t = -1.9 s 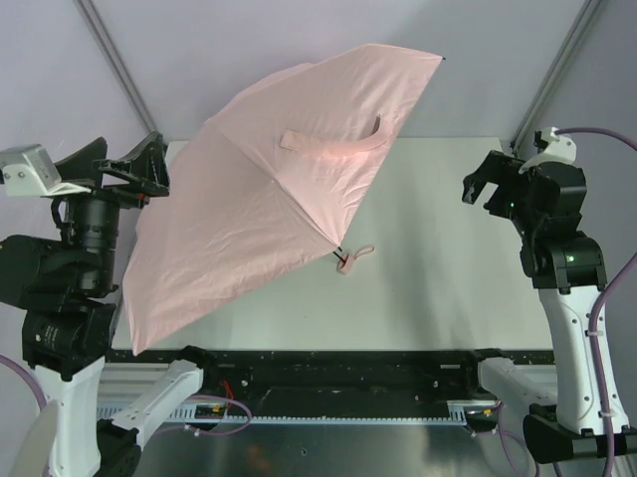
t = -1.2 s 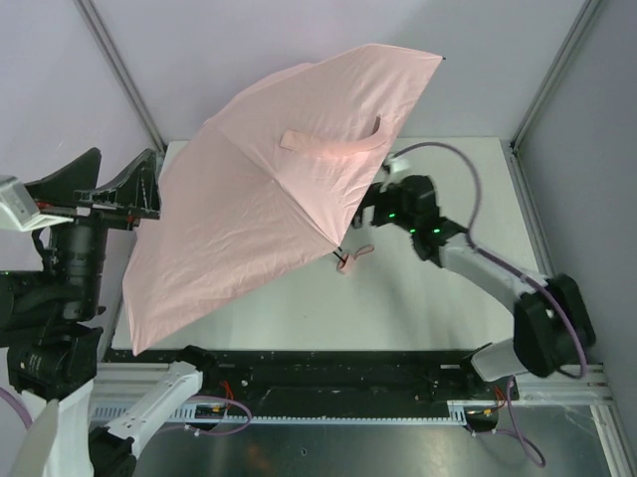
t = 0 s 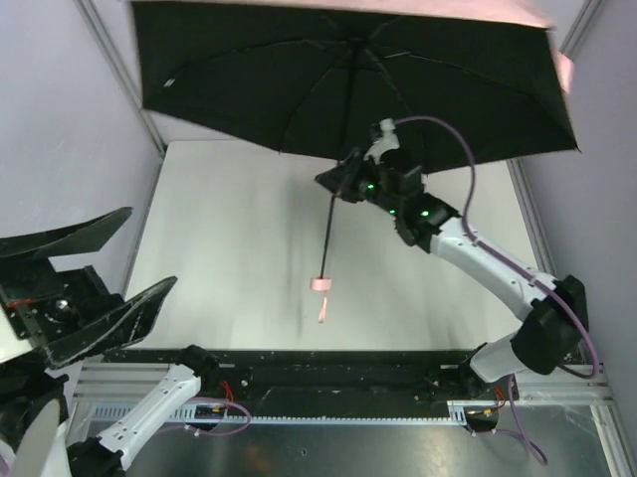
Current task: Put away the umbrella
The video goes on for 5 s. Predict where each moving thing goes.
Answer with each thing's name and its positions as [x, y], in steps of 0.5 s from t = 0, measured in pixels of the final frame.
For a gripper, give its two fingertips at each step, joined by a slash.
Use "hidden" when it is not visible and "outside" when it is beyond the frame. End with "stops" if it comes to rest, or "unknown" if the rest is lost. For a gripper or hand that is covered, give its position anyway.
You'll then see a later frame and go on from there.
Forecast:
pink umbrella with black lining: [354, 91] [400, 105] [401, 108] [408, 114] [418, 123] [422, 124] [425, 127] [428, 128] [425, 124] [419, 125] [411, 133]
robot's left gripper: [133, 203]/[174, 268] [326, 216]/[340, 227] [366, 240]/[380, 246] [378, 245]/[378, 245] [373, 251]/[373, 251] [375, 254]/[375, 254] [376, 251]/[376, 251] [369, 249]/[370, 249] [366, 245]/[367, 245] [366, 240]/[367, 240] [367, 223]/[372, 222]
robot's right gripper: [318, 178]/[319, 178] [351, 198]/[352, 198] [354, 199]/[354, 199] [352, 195]/[352, 196] [390, 129]/[386, 143] [408, 111]/[399, 123] [417, 106]/[411, 111] [428, 97]/[420, 109] [417, 106]/[416, 107] [396, 118]/[395, 120] [382, 144]/[380, 147]

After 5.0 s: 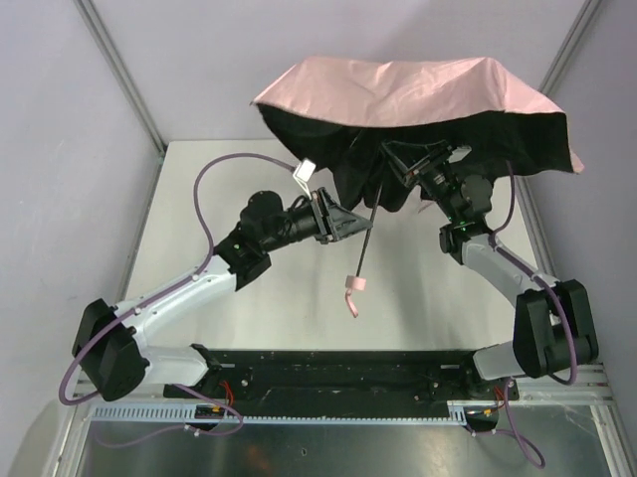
pink umbrella with black lining: [410, 133] [412, 117] [375, 149] [421, 141] [425, 164] [419, 185] [415, 189] [410, 195] [405, 204] [401, 214] [400, 215]
robot's left gripper: [366, 225]/[372, 224] [376, 245]/[376, 245] [371, 207]/[371, 207] [363, 245]/[376, 249] [290, 185]/[304, 223] [319, 165]/[341, 164] [347, 173]/[366, 177] [352, 163]/[352, 163] [338, 164]/[341, 163] [328, 168]/[337, 171] [351, 167]/[371, 171]
robot's right gripper: [384, 141]/[383, 144] [384, 127]/[382, 130] [351, 176]/[351, 179] [383, 159]/[383, 161] [385, 183]/[385, 183] [371, 206]/[370, 204] [366, 216]/[365, 213] [360, 219]/[362, 209] [355, 234]/[355, 233] [355, 244]/[355, 243] [350, 246]/[350, 245]

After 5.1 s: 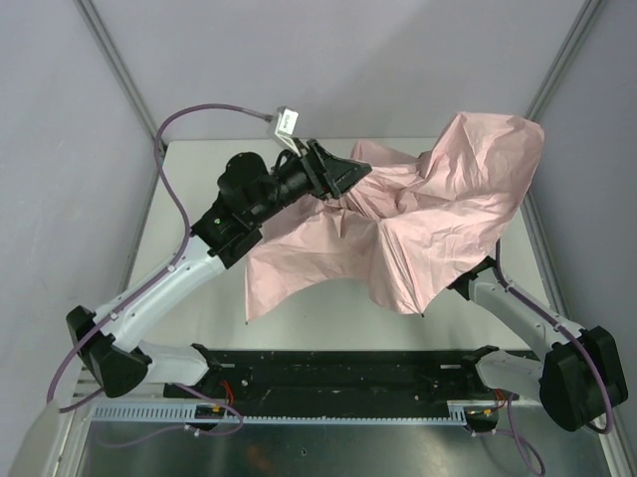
pink umbrella with black lining: [400, 215] [374, 189] [355, 199] [340, 196] [329, 195] [327, 204] [332, 201] [330, 196] [328, 190] [324, 193] [325, 199]
robot's left gripper: [356, 164]/[371, 167] [344, 153]/[348, 152] [331, 162]/[335, 161] [316, 162]/[320, 161] [305, 159]/[310, 159] [311, 174]/[315, 174] [309, 169]/[314, 170] [307, 162]/[312, 163] [293, 152]/[298, 151] [293, 155]/[296, 152] [291, 147]/[293, 144]
robot's right gripper: [350, 245]/[350, 245] [350, 250]/[356, 237] [333, 258]/[344, 244] [342, 260]/[356, 247] [339, 259]/[341, 256] [303, 213]/[306, 211] [388, 200]/[408, 200] [394, 189]/[399, 199] [354, 219]/[354, 219] [295, 270]/[295, 270] [281, 290]/[281, 290]

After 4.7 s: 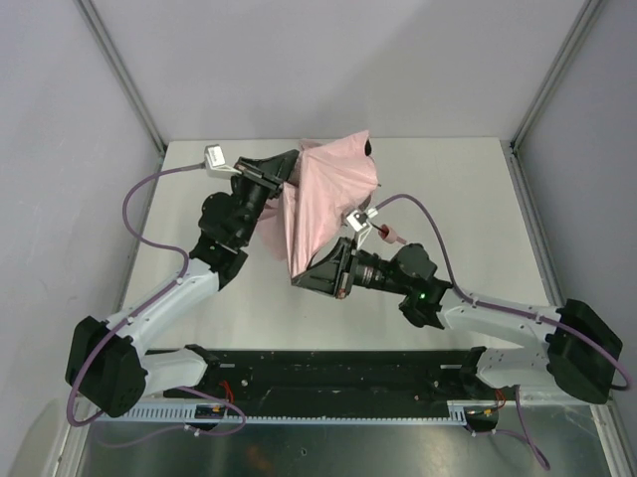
pink umbrella with black lining: [324, 199] [326, 200] [324, 205] [319, 220] [318, 236] [318, 236] [315, 241] [316, 246] [327, 243] [340, 238] [337, 237]
robot's left gripper: [292, 152]/[294, 149] [299, 149]/[300, 147] [300, 155]/[302, 155] [315, 175]/[317, 177] [327, 196]/[328, 198] [343, 198]/[344, 202] [351, 202]/[352, 206] [357, 204]/[357, 210] [294, 178]/[305, 195] [326, 221]/[332, 229] [358, 226]/[359, 227]
robot's right gripper: [292, 280]/[292, 280] [283, 285]/[283, 285] [320, 303]/[332, 288] [393, 224]/[418, 212] [337, 240]/[357, 220] [314, 241]/[336, 219] [309, 251]/[320, 228] [317, 252]/[320, 239] [341, 245]/[344, 234] [345, 241]/[348, 231] [344, 246]/[345, 236]

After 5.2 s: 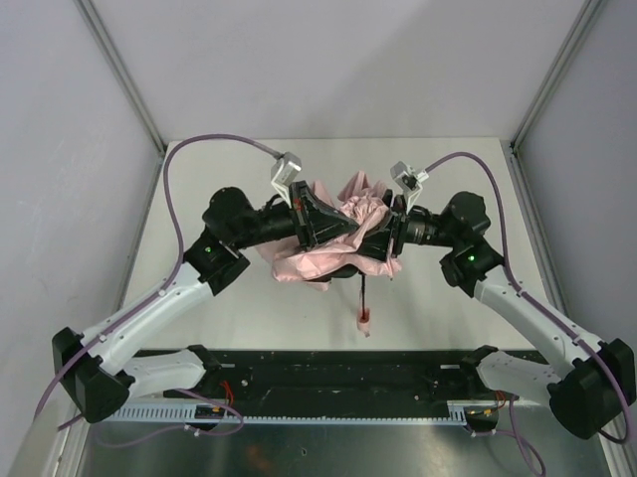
pink umbrella with black lining: [336, 236] [324, 240] [338, 243] [349, 245] [350, 249] [348, 251] [351, 245] [367, 236] [375, 246] [376, 259] [379, 261]
robot's left gripper: [361, 223]/[361, 224] [367, 216]/[367, 217] [326, 196]/[330, 219] [294, 207]/[307, 223] [359, 234]/[359, 234] [377, 235]/[377, 235] [340, 207]/[346, 224] [324, 229]/[335, 249] [321, 239]/[321, 239] [306, 235]/[319, 264] [339, 255]/[352, 276]
robot's right gripper: [341, 247]/[341, 235] [328, 248]/[327, 243] [352, 250]/[353, 242] [359, 254]/[360, 247] [355, 262]/[355, 255] [346, 260]/[345, 246] [351, 253]/[352, 244] [360, 241]/[364, 235] [373, 254]/[374, 249] [377, 265]/[378, 259] [378, 268]/[379, 262]

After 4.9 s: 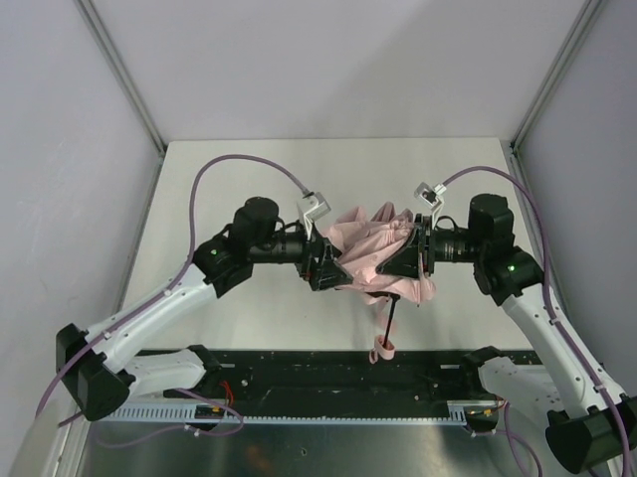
pink umbrella with black lining: [378, 260] [381, 263] [379, 266] [382, 264] [382, 260] [399, 229] [477, 157] [399, 191] [364, 240] [355, 259] [342, 273]
robot's left gripper: [338, 255]/[353, 278] [331, 252]/[331, 252] [302, 242]/[317, 268] [330, 257]/[335, 284] [322, 257]/[322, 257] [291, 227]/[309, 242] [257, 222]/[286, 235] [250, 244]/[278, 254] [261, 276]/[284, 271] [286, 299]/[302, 282] [286, 292]/[291, 265]
robot's right gripper: [377, 267]/[379, 261] [379, 272]/[381, 266] [383, 275]/[383, 268] [385, 276]/[384, 268] [388, 272]/[388, 265] [390, 241]/[393, 234] [447, 162]/[460, 160] [366, 213]/[371, 205] [333, 283]/[336, 274] [311, 296]/[315, 291] [307, 299]/[310, 295]

